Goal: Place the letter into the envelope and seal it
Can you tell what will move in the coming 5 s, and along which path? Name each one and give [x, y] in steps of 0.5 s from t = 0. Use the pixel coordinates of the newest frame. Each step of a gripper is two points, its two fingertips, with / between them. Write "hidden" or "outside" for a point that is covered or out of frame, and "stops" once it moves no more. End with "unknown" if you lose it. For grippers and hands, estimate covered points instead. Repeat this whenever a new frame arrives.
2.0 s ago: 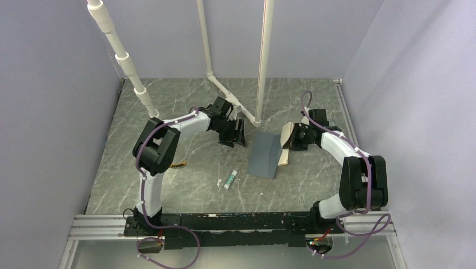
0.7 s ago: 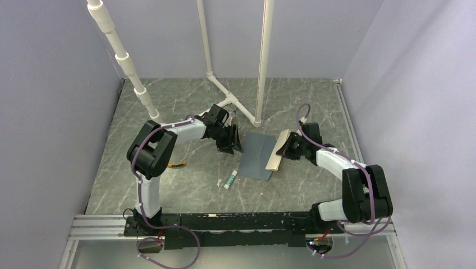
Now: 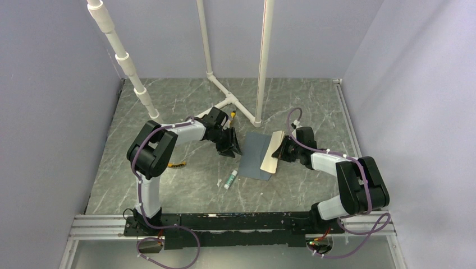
cream folded letter: [273, 152] [272, 150] [274, 144] [269, 145] [267, 148] [266, 153] [266, 157] [266, 160] [266, 160] [266, 159] [264, 164]
green and white glue stick: [231, 179] [225, 177] [218, 174] [211, 172] [205, 169] [197, 166] [189, 164] stops
small translucent glue cap: [234, 173] [229, 171] [222, 167] [215, 165] [209, 163] [200, 159] [193, 157] stops
robot's right gripper: [273, 155]/[273, 155] [272, 155]/[272, 155] [274, 148]/[275, 148] [270, 147]/[270, 147] [264, 152]/[264, 152] [262, 155]/[263, 155] [262, 161]/[262, 161] [263, 165]/[263, 165] [262, 159]/[262, 159] [262, 161]/[262, 161] [264, 168]/[264, 168]

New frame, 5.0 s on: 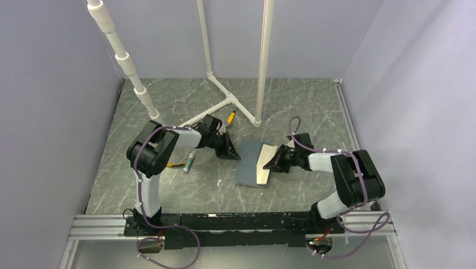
cream folded letter: [264, 164] [261, 163] [260, 162] [255, 161] [251, 161] hidden hidden hidden hidden hidden hidden
green and white glue stick: [189, 163] [189, 163] [189, 163] [189, 163] [189, 163] [189, 163] [189, 163] [189, 163] [189, 163] [191, 162] [211, 160]
robot's left gripper: [239, 158]/[239, 158] [240, 158]/[240, 158] [238, 158]/[238, 158] [239, 158]/[239, 158] [233, 158]/[240, 153] [237, 161]/[238, 160] [232, 157]/[241, 154] [195, 154]/[212, 151] [185, 165]/[195, 163] [187, 165]/[195, 164] [208, 164]/[209, 165]
robot's right gripper: [264, 168]/[264, 168] [259, 166]/[259, 166] [263, 163]/[267, 165] [257, 164]/[258, 165] [257, 162]/[262, 165] [256, 162]/[257, 163] [257, 156]/[262, 158] [263, 152]/[270, 154] [261, 155]/[267, 158] [260, 155]/[266, 158] [254, 154]/[264, 157]

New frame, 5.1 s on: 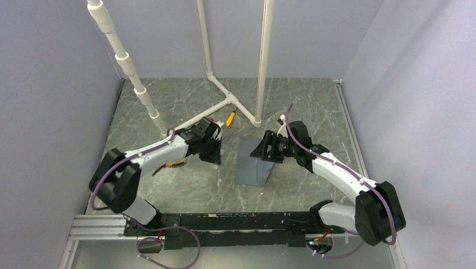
green and white glue stick: [215, 160] [238, 160] [238, 160] [238, 160] [237, 160] [235, 162] [232, 165] [232, 158] [234, 157] [234, 155] [236, 149]
small translucent glue cap: hidden [242, 154] [244, 154] [243, 154] [243, 154] hidden hidden hidden [295, 149] stops
robot's left gripper: [217, 162]/[218, 162] [239, 161]/[239, 161] [238, 163]/[238, 164] [237, 160]/[240, 163] [241, 157]/[242, 158] [244, 153]/[244, 154] [234, 166]/[234, 167] [236, 156]/[237, 157] [238, 156]/[239, 157] [237, 154]/[238, 155] [239, 148]/[240, 149]
robot's right gripper: [251, 155]/[261, 158] [241, 151]/[248, 152] [239, 150]/[243, 151] [241, 152]/[242, 152] [240, 150]/[242, 150] [248, 147]/[249, 147] [258, 136]/[260, 135] [290, 143]/[293, 144] [294, 148]/[297, 149] [291, 147]/[299, 149] [289, 130]/[302, 135]

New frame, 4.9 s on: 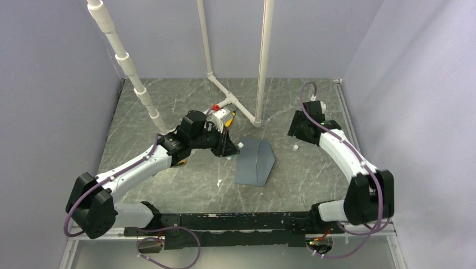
green and white glue stick: [235, 151] [243, 138] [245, 137] [246, 139] [245, 141] [239, 122] [238, 115] [233, 111] [226, 105] [224, 99] [227, 102]
robot's left gripper: [238, 150]/[239, 151] [247, 136]/[247, 137] [249, 133]/[250, 134] [249, 133]/[250, 135] [251, 140]/[251, 140] [243, 118]/[244, 119] [242, 111]/[243, 111] [238, 111]/[238, 113] [230, 97]/[231, 98] stops
robot's right gripper: [291, 133]/[304, 138] [255, 127]/[265, 125] [248, 125]/[251, 125] [247, 126]/[248, 126] [244, 130]/[248, 128] [246, 130]/[254, 123] [237, 122]/[240, 120] [232, 122]/[232, 122] [228, 122]/[233, 115] [221, 110]/[226, 108] [223, 112]/[225, 111]

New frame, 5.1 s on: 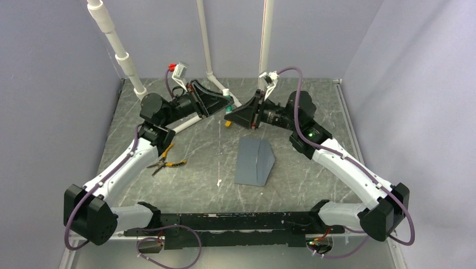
green and white glue stick: [228, 103] [228, 100] [228, 97] [228, 98] [227, 101] [225, 108] [220, 112] [217, 102] [217, 105] stops
robot's left gripper: [232, 98]/[232, 99] [233, 114]/[232, 117] [230, 94]/[231, 95] [230, 97]/[230, 97] [229, 98]/[230, 99] [226, 112]/[225, 114] [224, 104]/[224, 106] [219, 100]/[220, 101] stops
robot's right gripper: [225, 116]/[227, 114] [233, 133]/[231, 127] [234, 122]/[244, 108] [230, 115]/[237, 106] [231, 109]/[234, 105] [228, 126]/[229, 122] [231, 127]/[243, 107] [215, 123]/[226, 110] [223, 111]/[227, 106] [217, 116]/[227, 105] [222, 112]/[223, 110]

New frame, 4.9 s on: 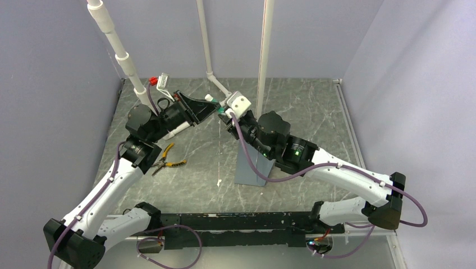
green and white glue stick: [216, 106] [220, 121] [218, 125] [216, 108] [217, 101] [214, 101] [215, 99] [217, 98] [225, 104] [233, 112] [233, 116]
robot's left gripper: [218, 103]/[219, 103] [221, 116]/[222, 119] [221, 125]/[220, 128] [218, 103]/[218, 103] [221, 98]/[220, 98] [216, 98]/[214, 98] [218, 98]/[217, 97] [219, 96]/[218, 96] [223, 100]/[217, 100] [230, 108]/[225, 106] [228, 110]/[227, 109]
robot's right gripper: [221, 113]/[224, 110] [225, 127]/[226, 124] [223, 141]/[224, 132] [227, 128]/[239, 104] [219, 114]/[231, 96] [217, 107]/[228, 93] [215, 107]/[225, 94] [215, 101]/[219, 95] [232, 108]/[236, 101] [229, 117]/[232, 110] [230, 117]/[233, 110]

